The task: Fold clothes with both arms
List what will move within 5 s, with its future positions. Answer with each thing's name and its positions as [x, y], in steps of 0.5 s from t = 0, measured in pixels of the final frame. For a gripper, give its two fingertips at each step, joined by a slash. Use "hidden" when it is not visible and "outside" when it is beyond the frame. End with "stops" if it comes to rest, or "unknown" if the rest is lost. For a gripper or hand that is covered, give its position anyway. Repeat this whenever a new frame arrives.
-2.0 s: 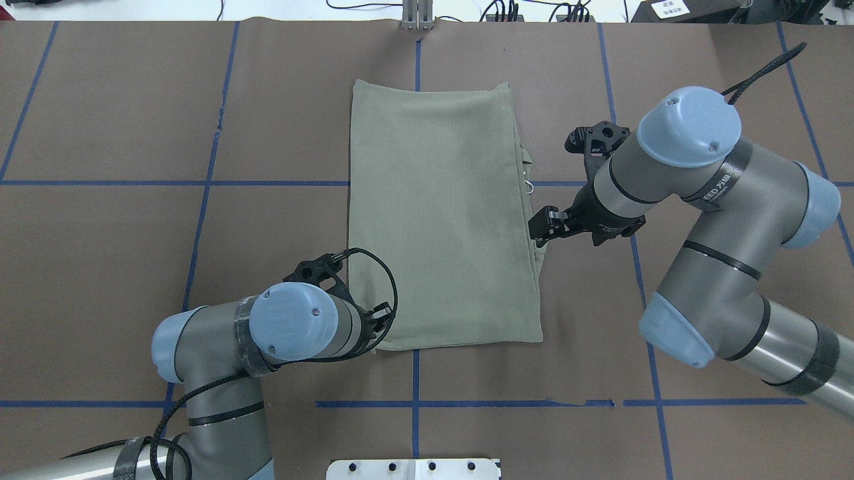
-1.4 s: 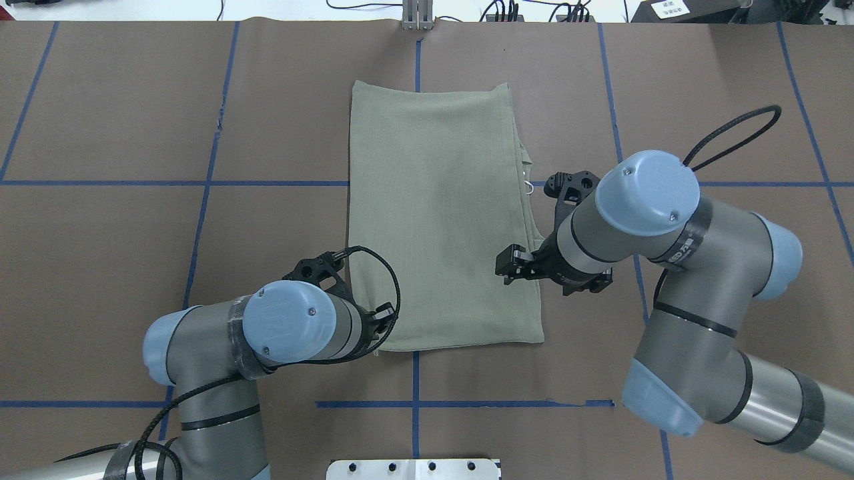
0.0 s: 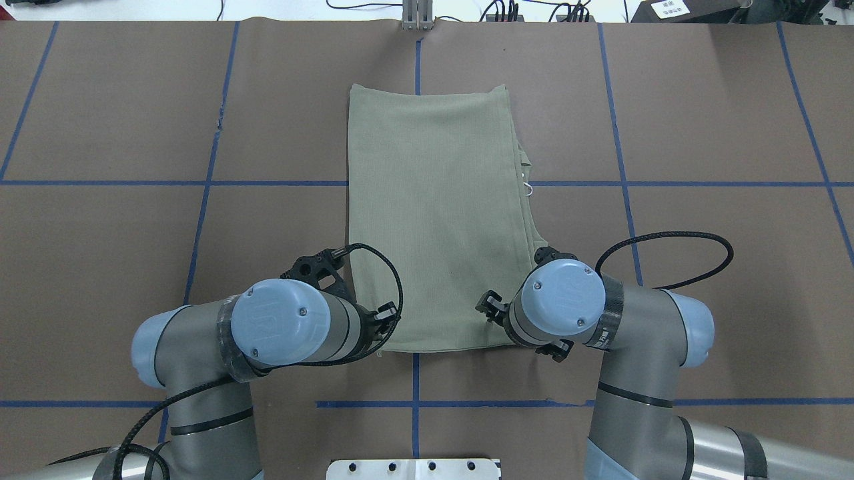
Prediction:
olive green shirt: [442, 221] [442, 221] [442, 221] [442, 221] [442, 221] [442, 221] [441, 222] [440, 224] [439, 224] [428, 257] [418, 287]
robot's left gripper: [375, 334]/[377, 333] [376, 334]/[378, 332] [375, 334]/[378, 332] [375, 334]/[378, 333] [375, 334]/[378, 332] [375, 334]/[377, 332] [374, 334]/[377, 332] [374, 334]/[377, 332] [374, 334]/[376, 333] [363, 369]/[365, 368] [352, 419]/[355, 418]
robot's right gripper: [493, 318]/[537, 346] [493, 319]/[537, 347] [500, 325]/[526, 343] [499, 326]/[526, 343] [491, 328]/[535, 356] [491, 334]/[536, 361] [494, 337]/[528, 358] [499, 341]/[506, 345] [494, 334]/[495, 335] [490, 347]/[492, 348] [487, 389]/[489, 390]

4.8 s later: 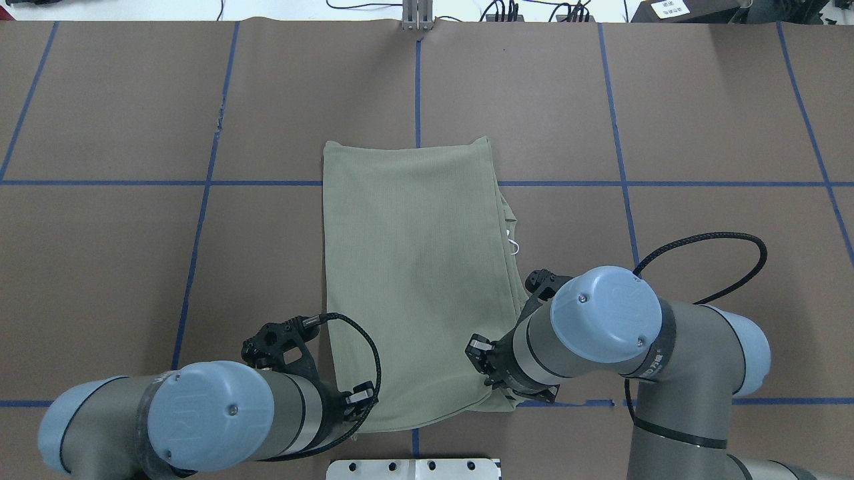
olive green shirt: [419, 284] [417, 286] [418, 256] [414, 237] [412, 223] stops
robot's left gripper: [353, 410]/[356, 408] [351, 388]/[354, 387] [350, 274]/[353, 273] [347, 209]/[349, 208] [340, 176]/[342, 175] [328, 138]/[348, 127] [267, 95]/[311, 74] [236, 101]/[283, 87] [198, 96]/[248, 85] [190, 97]/[240, 86] [187, 100]/[235, 89]
robot's right gripper: [489, 378]/[491, 379] [489, 364]/[490, 365] [474, 278]/[475, 279] [459, 204]/[460, 204] [453, 168]/[454, 169] [454, 159]/[465, 166] [452, 143]/[489, 168] [427, 165]/[472, 185] [406, 241]/[456, 251] [417, 278]/[465, 278] [417, 282]/[459, 278]

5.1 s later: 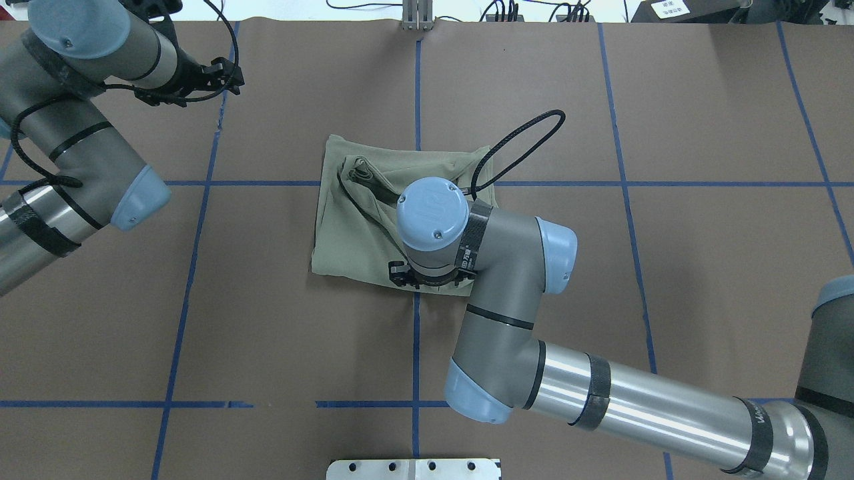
robot's left gripper: [186, 100]/[235, 89] [186, 100]/[235, 90] [186, 100]/[236, 89] [189, 99]/[237, 88] [189, 98]/[238, 86] [191, 95]/[240, 83] [193, 93]/[242, 81] [200, 89]/[249, 77] [267, 110]/[312, 90] [328, 136]/[368, 115] [344, 143]/[372, 129]
robot's right gripper: [417, 284]/[456, 280] [421, 294]/[446, 291] [430, 296]/[449, 294] [450, 297]/[451, 296] [460, 253]/[461, 253] [472, 187]/[472, 187] [486, 157]/[487, 157] [490, 155]/[502, 155] [484, 132]/[524, 133] [500, 112]/[548, 116] [515, 112]/[563, 115]

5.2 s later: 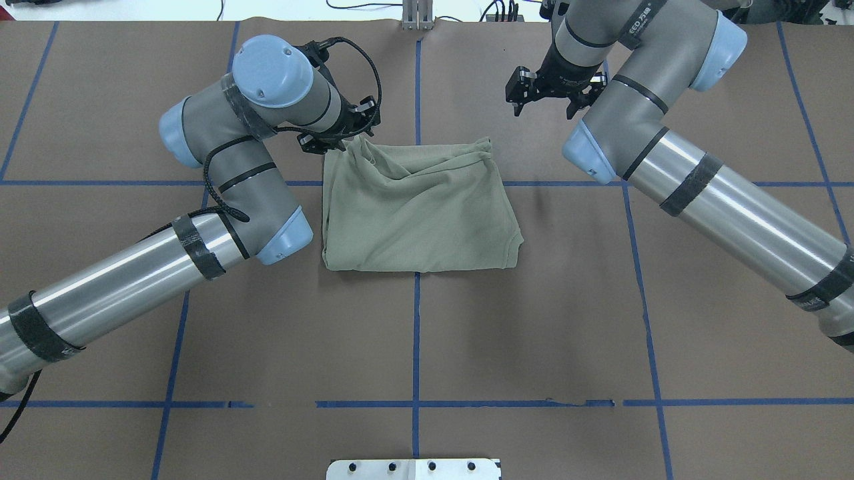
olive green shirt: [418, 208] [418, 208] [418, 208] [418, 208] [405, 196] [396, 187] stops
robot's left gripper: [343, 144]/[370, 130] [345, 149]/[368, 137] [358, 150]/[360, 149] [352, 146]/[353, 145] [331, 120]/[333, 120] [318, 103]/[322, 102] [253, 87]/[294, 84] [128, 91]/[179, 96] outside/[17, 129] outside outside
robot's right gripper: [517, 113]/[565, 116] [517, 114]/[565, 116] [518, 114]/[565, 117] [517, 114]/[565, 117] [520, 114]/[567, 116] [525, 112]/[573, 115] [568, 112]/[616, 114] [675, 128]/[722, 126] [814, 164]/outside outside outside

